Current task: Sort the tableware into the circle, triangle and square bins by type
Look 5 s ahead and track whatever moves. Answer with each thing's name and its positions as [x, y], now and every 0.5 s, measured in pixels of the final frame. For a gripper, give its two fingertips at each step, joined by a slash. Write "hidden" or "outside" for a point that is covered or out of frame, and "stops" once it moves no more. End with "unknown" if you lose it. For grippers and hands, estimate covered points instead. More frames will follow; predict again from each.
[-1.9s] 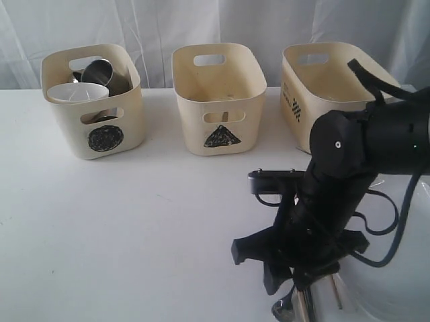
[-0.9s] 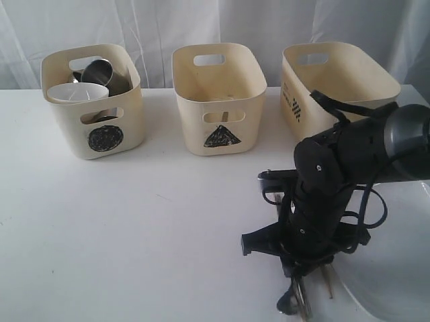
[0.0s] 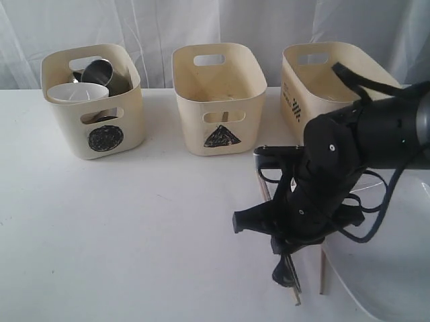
metal spoon: [277, 229] [243, 157] [251, 85] [243, 32] [234, 35] [206, 101] stops
wooden chopstick: [277, 235] [245, 164] [252, 91] [239, 38] [228, 38] [200, 102] stops
robot's right gripper: [274, 248]/[285, 248] [247, 180]/[258, 177] [255, 107]/[264, 106] [235, 55]/[242, 55] [224, 52]/[232, 51] [230, 38]/[246, 36] [309, 84]/[313, 83] [368, 168]/[373, 167] [316, 181]/[350, 178] [292, 171]/[323, 169] [305, 182]/[336, 180]

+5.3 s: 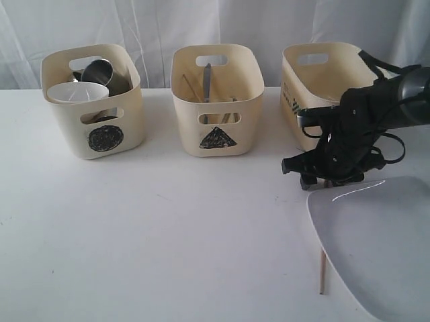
wooden chopstick: [324, 235] [316, 235] [307, 235] [296, 195] [283, 144] [271, 93] [272, 43] [259, 20] [249, 52] [234, 90] [226, 99]
robot's right gripper: [300, 186]/[330, 185] [263, 193]/[290, 187] [253, 200]/[266, 194] [218, 207]/[221, 206] [186, 166]/[189, 166] [249, 13]/[252, 13] outside outside outside outside [271, 17]/[279, 16]

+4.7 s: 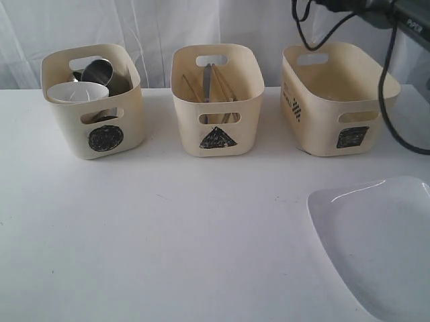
white square plate: [395, 247] [395, 247] [395, 247] [395, 247] [395, 247] [395, 247] [375, 257] [364, 264] [357, 268] [355, 236] [358, 191]
robot's right gripper: outside [331, 7]/[332, 7] outside [420, 146]/outside [412, 174]/outside [401, 193]/[412, 183] [391, 205]/[393, 201] [388, 221]/[389, 218] [388, 223]/[391, 220] [382, 165]/[385, 161] [397, 116]/[399, 113]

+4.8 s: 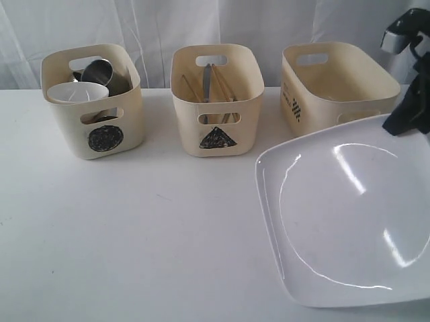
white square plate: [355, 212] [364, 159] [373, 107] [368, 82] [353, 77] [339, 71] [335, 70] [334, 71] stops
cream bin with square mark: [338, 99] [338, 99] [338, 99] [337, 99] [334, 99] [332, 99] [329, 98] [326, 98] [322, 98] stops
robot's right gripper: [389, 129]/[391, 126] [415, 95]/[417, 92] outside outside outside [378, 19]/[381, 17] [363, 33]/[372, 30] [367, 13]/[385, 7] outside outside outside

